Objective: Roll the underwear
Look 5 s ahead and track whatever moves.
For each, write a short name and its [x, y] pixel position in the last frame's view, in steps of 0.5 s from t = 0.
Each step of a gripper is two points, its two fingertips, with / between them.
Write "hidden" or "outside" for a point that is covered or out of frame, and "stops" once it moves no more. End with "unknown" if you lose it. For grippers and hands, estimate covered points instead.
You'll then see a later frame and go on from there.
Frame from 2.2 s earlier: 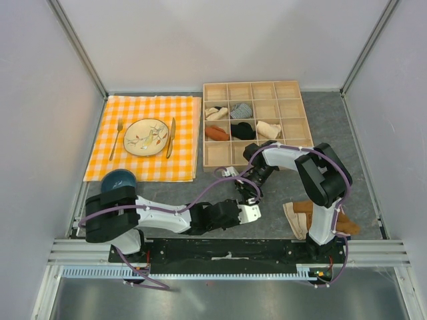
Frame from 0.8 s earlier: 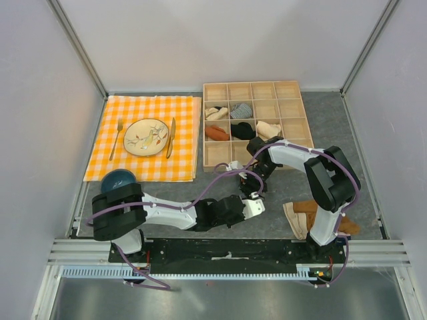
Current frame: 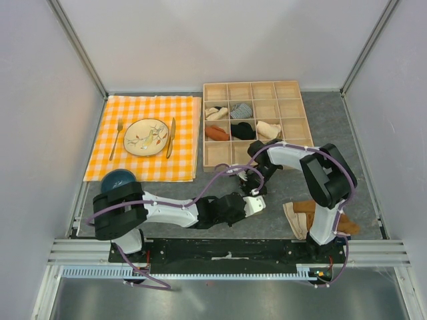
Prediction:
olive green rolled underwear: hidden [247, 213] [245, 203] [241, 176] [231, 152] [217, 153] stops
robot's left gripper: [241, 210]/[242, 213] [233, 205]/[239, 217] [210, 184]/[223, 193] [192, 180]/[209, 185] [183, 190]/[201, 193] [175, 194]/[193, 194] [173, 192]/[192, 191] [174, 188]/[193, 187] [173, 176]/[193, 176] [172, 170]/[191, 171] [168, 173]/[188, 174]
robot's right gripper: [250, 211]/[250, 206] [251, 211]/[251, 211] [250, 204]/[250, 203] [247, 168]/[247, 168] [236, 151]/[236, 150] [225, 153]/[226, 153] [220, 156]/[222, 155] [223, 153]/[229, 149] [234, 134]/[239, 128] [257, 115]/[273, 96] [269, 116]/[289, 103]

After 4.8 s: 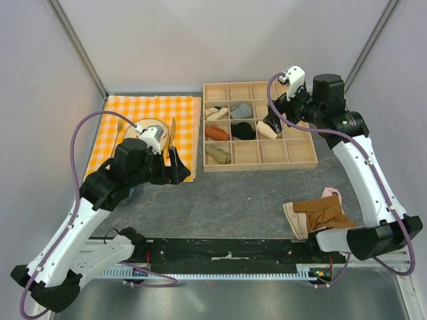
robot's left gripper: [170, 171]/[189, 172] [166, 175]/[185, 177] [162, 180]/[181, 181] [157, 179]/[176, 178] [162, 170]/[180, 169] [164, 168]/[182, 167] [170, 163]/[189, 161] [167, 163]/[185, 162] [166, 165]/[184, 164] [172, 163]/[190, 162] [173, 158]/[191, 158]
robot's right gripper: [265, 118]/[283, 103] [278, 119]/[300, 108] [277, 134]/[296, 122] [278, 131]/[298, 123] [277, 133]/[298, 124] [280, 124]/[302, 120] [282, 122]/[304, 120] [282, 126]/[304, 124] stops

